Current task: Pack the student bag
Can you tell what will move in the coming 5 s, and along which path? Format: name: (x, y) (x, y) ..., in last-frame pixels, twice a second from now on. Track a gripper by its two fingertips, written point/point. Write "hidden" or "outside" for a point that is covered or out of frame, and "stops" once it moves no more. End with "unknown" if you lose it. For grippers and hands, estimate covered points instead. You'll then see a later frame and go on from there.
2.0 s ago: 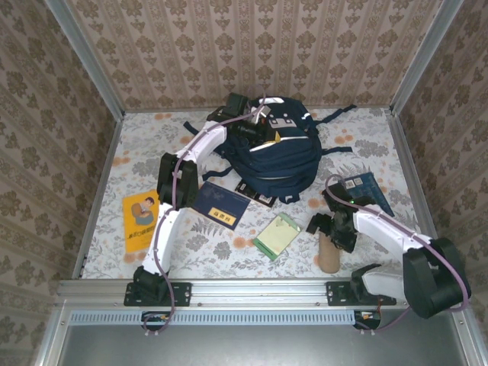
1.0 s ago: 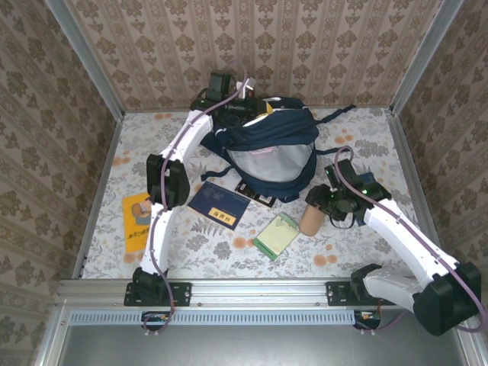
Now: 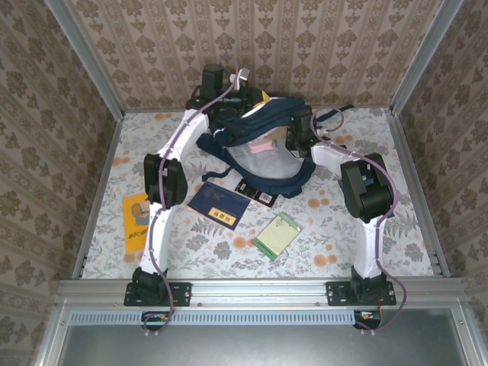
navy backpack: (262, 146) (258, 145) (264, 145) (278, 158) (280, 162) (275, 156) stops
tan glasses case: (280, 133) hidden (288, 127) hidden hidden hidden hidden hidden hidden hidden hidden
robot's left gripper: (268, 99)/(268, 99) (260, 92)/(260, 92) (262, 97)/(262, 97) (273, 116)/(274, 114) (242, 120)/(253, 113) (228, 189)/(242, 186) (234, 202)/(246, 200) (243, 250)/(254, 253) (247, 255)/(253, 256) stops
robot's right gripper: (291, 123)/(290, 136) (283, 107)/(282, 130) (286, 127)/(298, 146) (298, 158)/(320, 169) (294, 168)/(311, 180) (292, 188)/(311, 201) (290, 190)/(303, 196) (288, 223)/(307, 224) (285, 227)/(301, 228) (280, 231)/(292, 233) (279, 234)/(282, 235)

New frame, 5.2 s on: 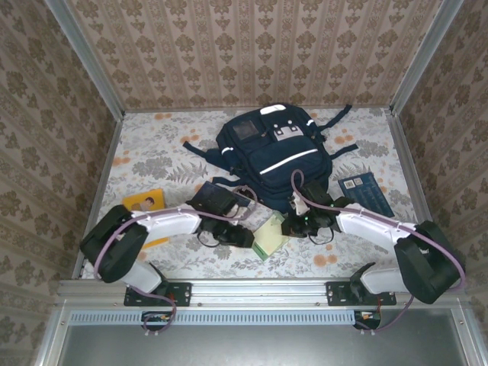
light green notebook: (271, 236) (278, 224) (273, 217) (272, 218) (269, 213) (264, 200) (265, 194) (278, 191) (324, 184) (340, 190) (345, 190)
robot's left gripper: (241, 244)/(251, 246) (235, 226)/(246, 220) (246, 223)/(254, 213) (255, 215)/(256, 212) (250, 207)/(250, 204) (242, 183)/(243, 181) (245, 179)/(246, 178) (248, 172)/(254, 167) (263, 140)/(274, 137) (281, 150)/(289, 147) (295, 163)/(301, 161)
robot's right gripper: (282, 233)/(283, 233) (280, 219)/(282, 219) (276, 210)/(277, 211) (277, 211)/(278, 212) (284, 207)/(300, 219) (276, 190)/(289, 203) (274, 176)/(277, 184) (286, 182)/(287, 184) (342, 179)/(344, 181) (359, 183)/(362, 185) (361, 182)/(364, 185)

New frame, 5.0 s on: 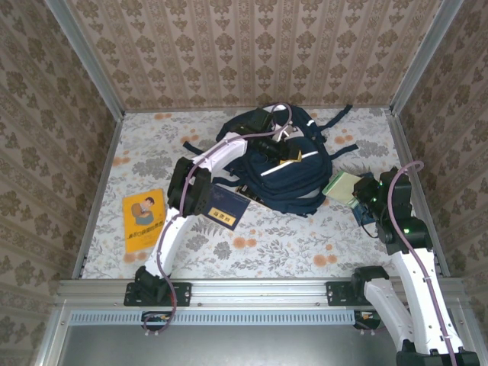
navy backpack: (273, 157) (276, 158) (265, 149) (264, 145) (261, 143) stops
light green notebook: (345, 190) (345, 191) (329, 178) (296, 155) (273, 140) hidden hidden hidden hidden hidden hidden
teal blue book with barcodes: (366, 198) (366, 198) (366, 198) (366, 198) (366, 198) (366, 198) (366, 198) (366, 198) (366, 198) (358, 201) (330, 207)
robot's left gripper: (295, 163)/(301, 161) (296, 148)/(296, 148) (279, 109)/(279, 109) (276, 100)/(276, 100) (272, 97)/(272, 97) (264, 94)/(264, 94) (268, 110)/(268, 109) (264, 141)/(273, 136) (277, 135)/(287, 131) (283, 136)/(293, 133) (292, 155)/(302, 152)
robot's right gripper: (361, 182)/(364, 185) (362, 183)/(364, 186) (348, 173)/(349, 176) (310, 150)/(311, 153) (258, 134)/(260, 139) (256, 135)/(265, 148) (301, 151)/(317, 160) (356, 162)/(376, 180) (373, 171)/(389, 190) (363, 174)/(374, 195) (336, 188)/(347, 209)

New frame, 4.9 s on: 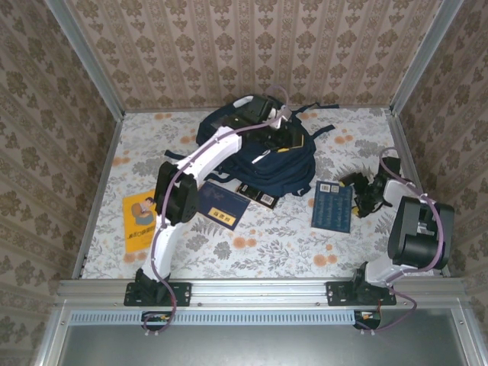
teal blue book with barcodes: (332, 207) (324, 207) (319, 206) (314, 204) (316, 203) (326, 178) (308, 151) (300, 142) (294, 130) (291, 122) (296, 130)
robot's left gripper: (291, 148)/(302, 145) (293, 176)/(303, 174) (298, 182)/(306, 181) (298, 183)/(306, 182) (297, 182)/(305, 182) (276, 153)/(288, 150) (289, 146)/(296, 139) (299, 136)/(300, 132) (289, 124)/(289, 123) (285, 116)/(285, 114) (279, 126)/(281, 118)
robot's right gripper: (341, 185)/(351, 207) (333, 195)/(348, 212) (326, 198)/(338, 210) (326, 192)/(331, 199) (330, 196)/(330, 196) (342, 169)/(343, 169) (320, 142)/(320, 142) (316, 138)/(316, 139) (310, 137)/(319, 157) (294, 130)/(297, 147) (301, 138)/(302, 140)

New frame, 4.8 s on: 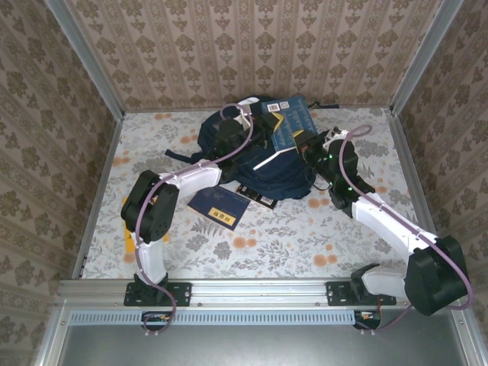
teal blue book with barcodes: (291, 124) (304, 138) (317, 152) (325, 161) (327, 162) (330, 163) (335, 163) (324, 158) (277, 136) hidden hidden
robot's left gripper: (282, 120)/(282, 118) (262, 119)/(271, 113) (269, 152)/(280, 150) (284, 158)/(292, 156) (286, 155)/(291, 154) (287, 147)/(287, 147) (275, 117)/(275, 117) (273, 103)/(273, 103) (274, 102)/(274, 102) (267, 97)/(267, 97) (261, 95)/(261, 95)
robot's right gripper: (295, 134)/(295, 136) (333, 146)/(333, 148) (331, 164)/(332, 166) (328, 170)/(330, 171) (331, 170)/(333, 171) (335, 172)/(336, 174) (340, 171)/(341, 173) (327, 165)/(328, 167) (281, 135)/(282, 137) (253, 133)/(256, 138) (263, 139)/(277, 151)

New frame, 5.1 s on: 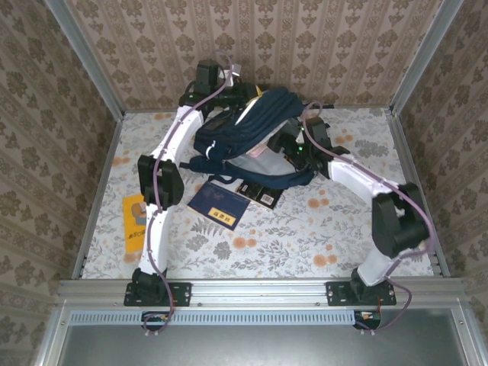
navy book with yellow label: (219, 205) (219, 205) (219, 205) (219, 205) (218, 206) (216, 215) (211, 219) (210, 218) (223, 213) (308, 130) (346, 146)
robot's left gripper: (259, 96)/(261, 94) (215, 120)/(229, 110) (184, 210)/(196, 194) (182, 224)/(190, 208) (183, 225)/(190, 211) (190, 217)/(195, 206) (191, 217)/(195, 206) (193, 215)/(197, 204) (197, 206)/(204, 194) (239, 139)/(253, 133) (272, 135)/(284, 133)
robot's right gripper: (269, 144)/(284, 156) (293, 169)/(313, 175) (216, 188)/(234, 181) (213, 196)/(229, 188) (211, 197)/(228, 189) (213, 210)/(229, 206) (214, 201)/(225, 208) (208, 207)/(215, 213) (228, 208)/(230, 209) (311, 132)/(312, 134) (348, 149)/(349, 151)

